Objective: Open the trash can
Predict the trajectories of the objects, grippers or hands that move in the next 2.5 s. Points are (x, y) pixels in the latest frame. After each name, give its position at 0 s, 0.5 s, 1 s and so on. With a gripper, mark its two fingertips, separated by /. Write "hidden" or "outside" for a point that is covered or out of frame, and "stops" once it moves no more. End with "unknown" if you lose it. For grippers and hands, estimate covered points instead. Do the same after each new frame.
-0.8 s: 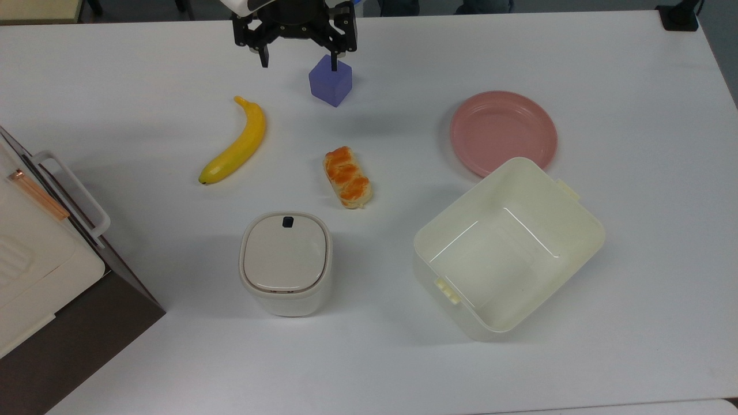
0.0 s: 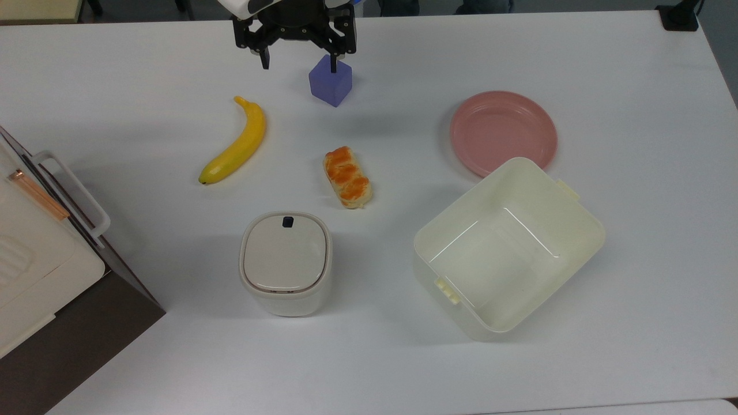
black robot gripper: (266, 68)/(333, 71) (280, 75)/(321, 78) (295, 102)/(308, 102) (298, 168)/(304, 168) (287, 220)/(293, 220) (275, 237)/(281, 237)

